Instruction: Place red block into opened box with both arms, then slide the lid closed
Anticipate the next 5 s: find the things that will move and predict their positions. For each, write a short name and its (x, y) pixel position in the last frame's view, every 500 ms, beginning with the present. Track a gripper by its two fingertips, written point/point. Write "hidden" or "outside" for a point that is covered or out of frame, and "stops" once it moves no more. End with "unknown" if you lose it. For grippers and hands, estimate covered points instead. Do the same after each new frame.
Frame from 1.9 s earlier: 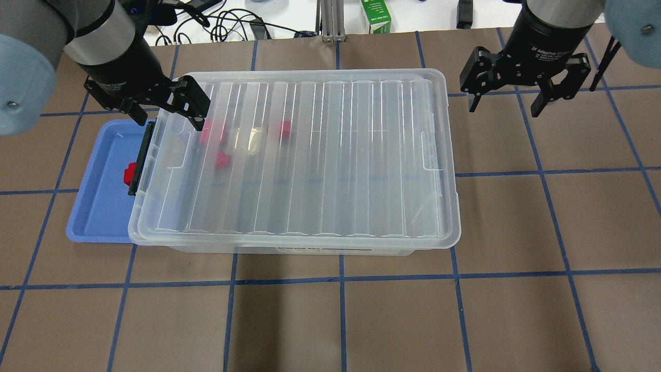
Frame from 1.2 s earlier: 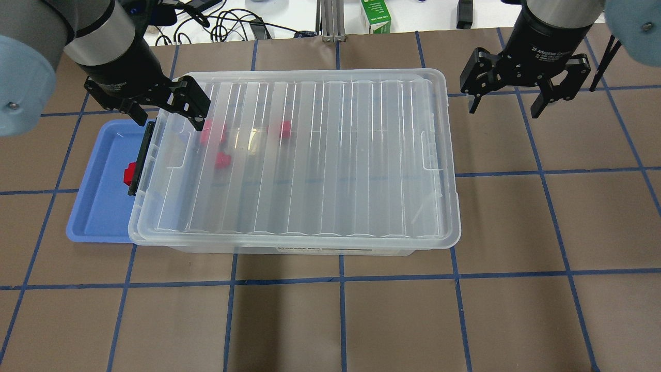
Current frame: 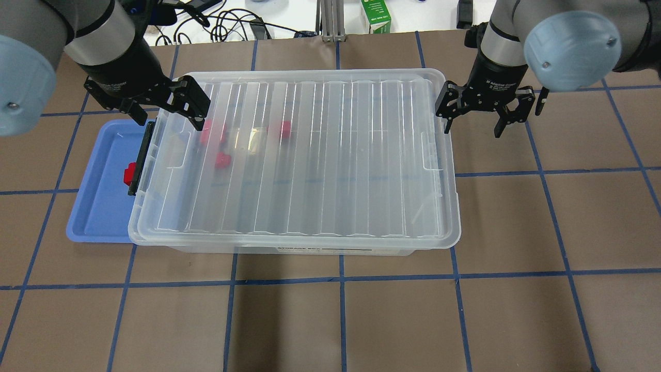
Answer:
clear plastic lid: (301, 159) (301, 159) (301, 159) (301, 159) (306, 159) (324, 157) (353, 155) (376, 155) (390, 155) (398, 155) (399, 155)
robot's right gripper: (448, 130)/(494, 134) (442, 137)/(487, 141) (439, 138)/(483, 143) (442, 139)/(486, 143) (445, 141)/(488, 142) (461, 138)/(504, 139) (487, 133)/(530, 133) (511, 131)/(555, 131) (526, 131)/(569, 130) (532, 132)/(576, 130) (534, 130)/(579, 128)

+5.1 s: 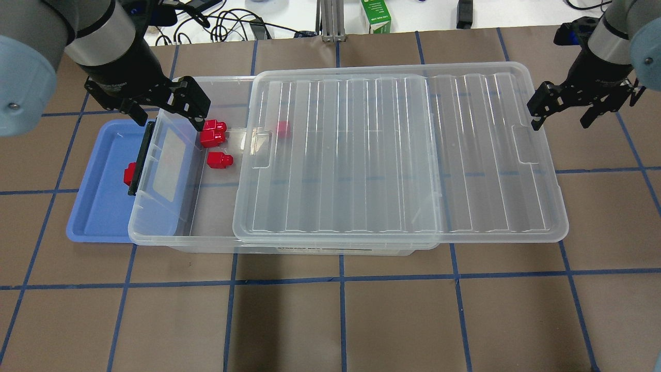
red block: (131, 174) (131, 174) (131, 174) (131, 174) (131, 174) (131, 174) (131, 174) (131, 174) (128, 176) (116, 161) (107, 135)
robot's left gripper: (147, 121)/(199, 126) (146, 122)/(199, 126) (113, 127)/(161, 132) (73, 145)/(112, 147) (69, 147)/(103, 146) (84, 162)/(118, 157) (100, 177)/(132, 168) (110, 185)/(141, 175) (119, 186)/(142, 179) (112, 171)/(124, 167) (103, 145)/(117, 142)
robot's right gripper: (536, 127)/(581, 124) (548, 121)/(601, 118) (530, 119)/(584, 119) (502, 123)/(556, 123) (494, 125)/(549, 125) (483, 126)/(538, 124) stops

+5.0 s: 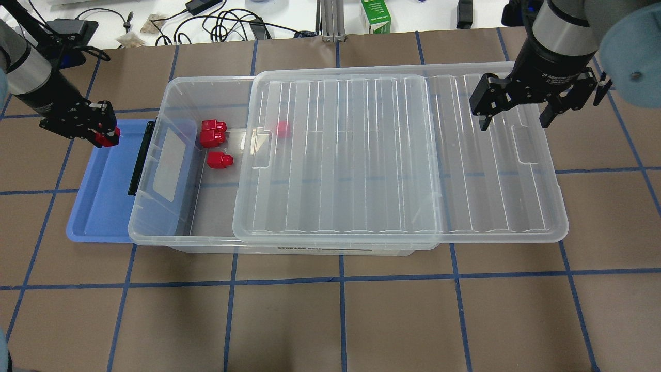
red block: (107, 135) (169, 137) (202, 163) (210, 181) (214, 188) (216, 192) (220, 198) stops
robot's left gripper: (103, 145)/(117, 142) (167, 146)/(182, 144) (196, 171)/(210, 171) (205, 188)/(218, 188) (209, 196)/(222, 195) (211, 198)/(224, 197) (210, 203)/(224, 202) (194, 196)/(220, 193) (176, 178)/(216, 173) (156, 148)/(204, 144) (141, 128)/(195, 128)

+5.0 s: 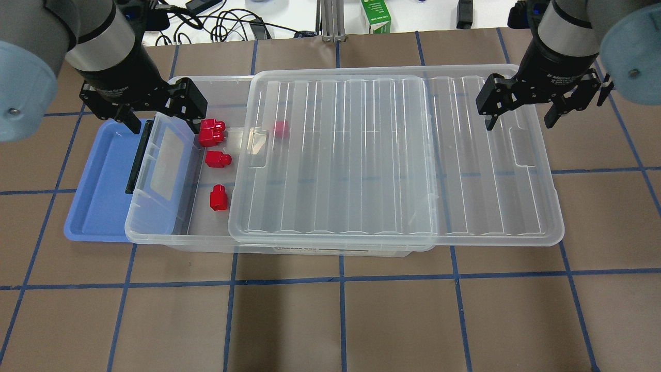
clear plastic lid: (395, 157) (395, 157) (395, 157) (395, 157) (395, 157) (395, 157) (382, 157) (366, 158) (351, 157) (324, 157) (306, 158)
robot's left gripper: (141, 128)/(195, 128) (138, 114)/(193, 113) (140, 116)/(195, 116) stops
robot's right gripper: (490, 125)/(545, 124) (526, 124)/(579, 125) (557, 123)/(606, 121) (567, 137)/(614, 135) (558, 146)/(603, 145) (549, 147)/(593, 145) (534, 148)/(578, 144) (518, 148)/(561, 143) (503, 146)/(545, 140) (474, 145)/(516, 138) (456, 146)/(498, 139)

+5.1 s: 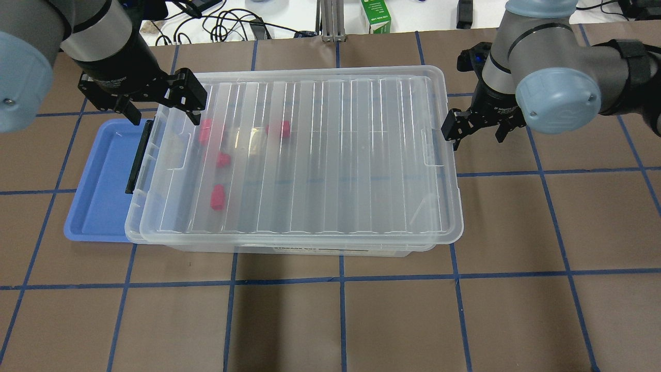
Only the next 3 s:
robot's right gripper: (455, 146)/(497, 139) (455, 145)/(496, 137) (463, 134)/(506, 126) (474, 117)/(522, 110) (471, 115)/(522, 112) (474, 128)/(528, 129) (478, 127)/(533, 128)

